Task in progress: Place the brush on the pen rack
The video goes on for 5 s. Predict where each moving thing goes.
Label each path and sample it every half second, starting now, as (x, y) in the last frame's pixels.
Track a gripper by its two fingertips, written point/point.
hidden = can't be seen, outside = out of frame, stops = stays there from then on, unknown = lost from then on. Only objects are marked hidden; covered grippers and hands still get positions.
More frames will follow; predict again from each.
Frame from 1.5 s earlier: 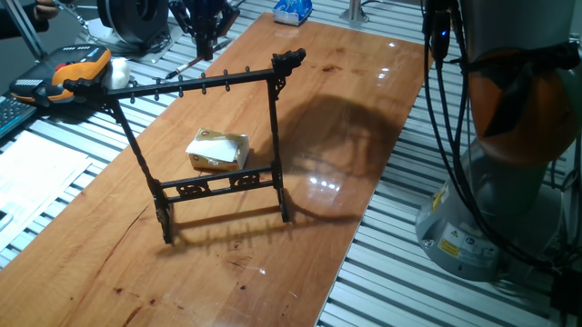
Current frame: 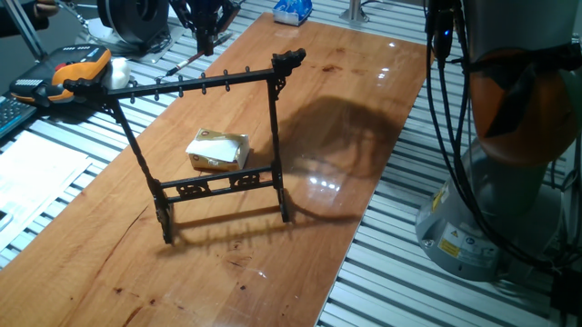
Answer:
calligraphy brush: (199, 55) (199, 54) (198, 54) (198, 54) (198, 57) (197, 59) (197, 62) (196, 66) (196, 70) (195, 73) (195, 75)
gripper: (204, 54)/(208, 54) (204, 53)/(208, 54) (204, 52)/(208, 53) (204, 52)/(208, 53) (204, 55)/(207, 56) (204, 57)/(207, 58) (204, 57)/(207, 58) (203, 60)/(207, 60) (203, 66)/(207, 67) (203, 72)/(206, 72) (203, 73)/(206, 74)

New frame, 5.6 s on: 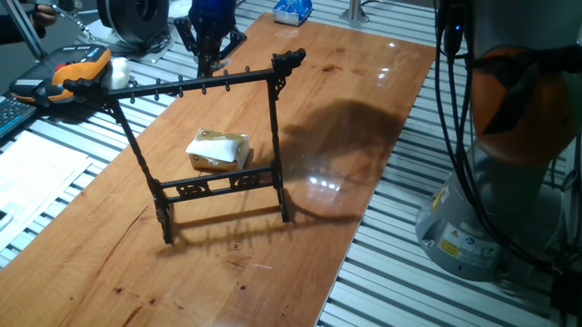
calligraphy brush: (195, 78) (195, 79) (195, 81) (195, 81) (187, 101) (178, 122) (171, 138) (176, 137) (177, 137) (173, 138) (171, 139)
gripper: (203, 78)/(207, 79) (203, 79)/(207, 80) (204, 84)/(207, 85) (204, 85)/(207, 87) (204, 87)/(207, 88) (202, 86)/(210, 90) (195, 82)/(218, 92) (196, 82)/(220, 91) (202, 79)/(219, 83) (213, 65)/(213, 65) (215, 55)/(215, 55)

